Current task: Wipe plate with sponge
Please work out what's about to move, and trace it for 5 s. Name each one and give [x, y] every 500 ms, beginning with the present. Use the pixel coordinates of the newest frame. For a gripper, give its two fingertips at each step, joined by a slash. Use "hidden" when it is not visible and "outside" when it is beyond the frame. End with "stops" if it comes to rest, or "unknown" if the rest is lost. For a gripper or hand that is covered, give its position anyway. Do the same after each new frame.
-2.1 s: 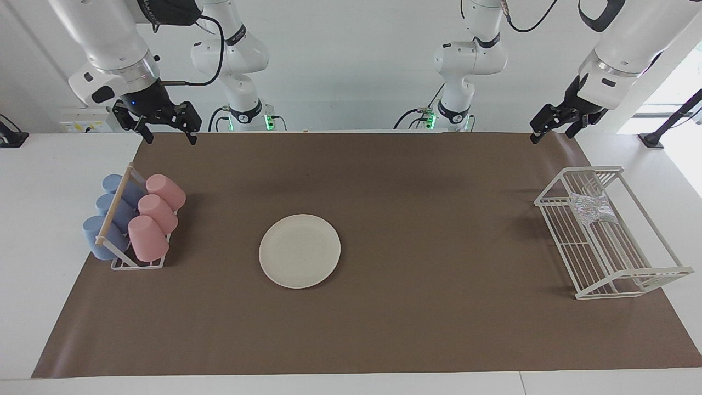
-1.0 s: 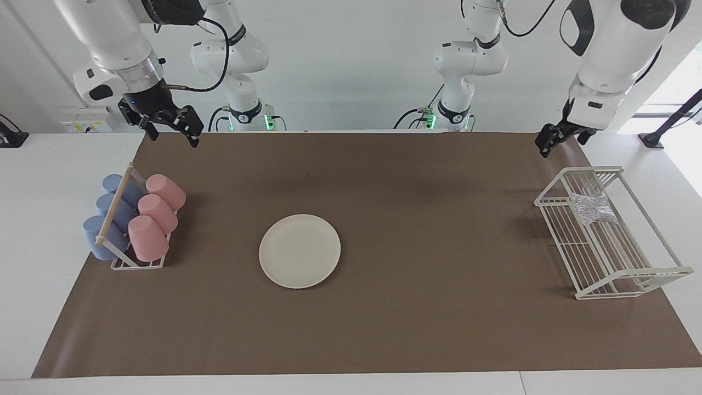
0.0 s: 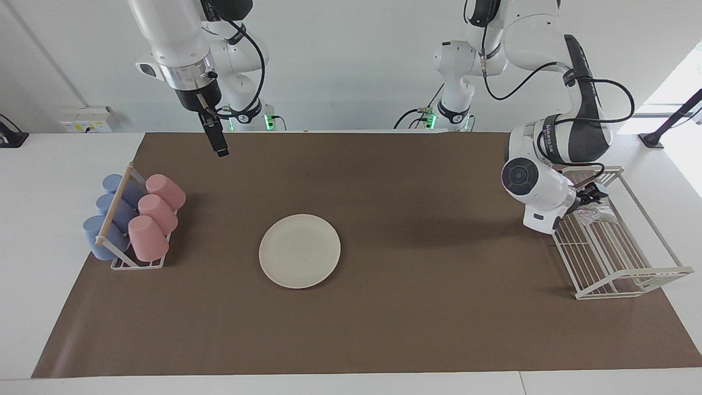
silver mesh sponge: [592, 208] [594, 210] [598, 212] [584, 203] [539, 180] [509, 160] [462, 145] [424, 132] [411, 127] stops
robot's left gripper: [564, 216]/[598, 200] [578, 212]/[595, 204] [587, 208]/[588, 208] [585, 201]/[586, 200] [542, 174]/[543, 174] [519, 153]/[520, 153] [476, 138]/[476, 138] [439, 125]/[439, 126] [425, 122]/[425, 122] stops
robot's right gripper: [214, 128]/[223, 155] [230, 123]/[235, 151] [245, 122]/[244, 151] [291, 108]/[292, 136] [330, 119]/[331, 149] [343, 120]/[345, 149] [347, 128]/[348, 157] [357, 127]/[360, 154] [377, 121]/[383, 146] [393, 115]/[400, 138] [394, 117]/[400, 138]

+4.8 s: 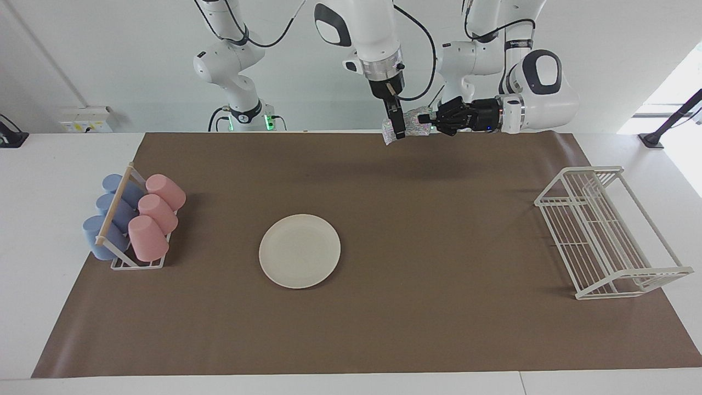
silver mesh sponge: [408, 126] [407, 126] [404, 126] [363, 168] [316, 211] [313, 229] [289, 240] [305, 237] [307, 238] [289, 245] [314, 242]
round cream plate: [299, 251] [299, 251] [299, 251] [299, 251] [299, 251] [299, 251] [299, 251] [299, 251] [300, 252] [301, 253] [312, 261]
robot's left gripper: [421, 120]/[421, 121] [421, 120]/[421, 121] [420, 118]/[420, 121] [428, 115]/[430, 131] [440, 134]/[452, 146] [469, 153]/[490, 159] [492, 168]/[517, 169] stops
robot's right gripper: [394, 115]/[401, 138] [396, 125]/[399, 135] [396, 130]/[396, 133] [364, 158]/[365, 161] [299, 222]/[301, 224] [306, 237]/[307, 239] [277, 247]/[278, 250] [297, 242]/[299, 244] [296, 246]/[297, 248] [272, 254]/[274, 256] [308, 243]/[310, 245]

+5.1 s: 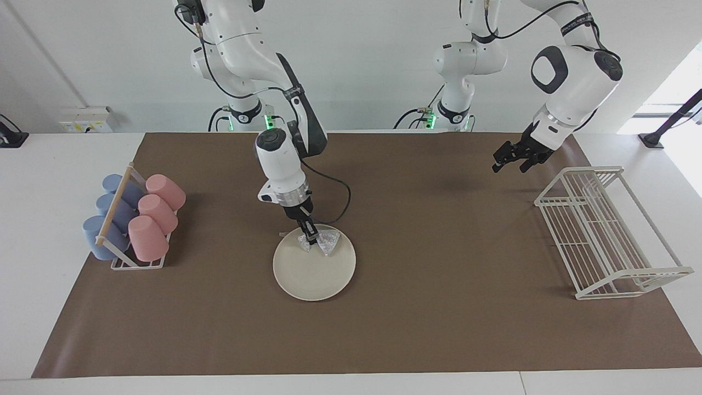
silver mesh sponge: [319, 241] [324, 233] [333, 184] [346, 142] [363, 136] [383, 141] [384, 138] [384, 138] [386, 137] [409, 147] [453, 159]
robot's left gripper: [496, 170]/[522, 170] [496, 170]/[522, 170] [490, 171]/[510, 171] [474, 162]/[481, 167] [447, 139]/[447, 151] [413, 132]/[417, 147] [404, 134]/[407, 147] [399, 135]/[399, 136] [400, 134]/[400, 135] [423, 146]/[423, 146] [465, 155]/[466, 155]
robot's right gripper: [311, 242]/[313, 244] [315, 236]/[317, 239] [325, 189]/[327, 192] [331, 141]/[332, 144] [359, 133]/[360, 136] [372, 141]/[373, 144] [374, 138]/[375, 141] [374, 138]/[375, 141] [370, 131]/[374, 141] [310, 124]/[326, 147] [233, 131]/[261, 150]

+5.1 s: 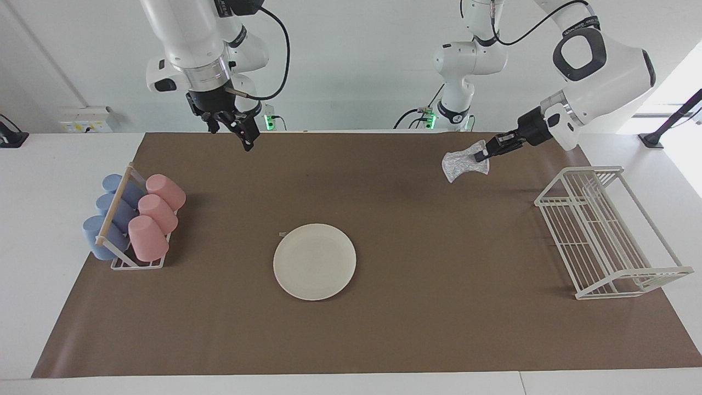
silver mesh sponge: [465, 162] [517, 168] [567, 166] [610, 177] [594, 191] [585, 196] stops
robot's left gripper: [478, 159]/[478, 159] [526, 168]/[527, 167] [570, 156]/[572, 155] [613, 170]/[614, 169] [592, 191]/[593, 190] [578, 195]/[579, 194] [574, 203]/[586, 192] [565, 208]/[593, 183] [578, 200]/[610, 173] [584, 162]/[621, 144] [547, 138]/[579, 130]
robot's right gripper: [218, 132]/[249, 148] [192, 132]/[231, 138] [175, 131]/[215, 131] [171, 132]/[211, 130] [155, 135]/[196, 133] [152, 137]/[193, 134] stops

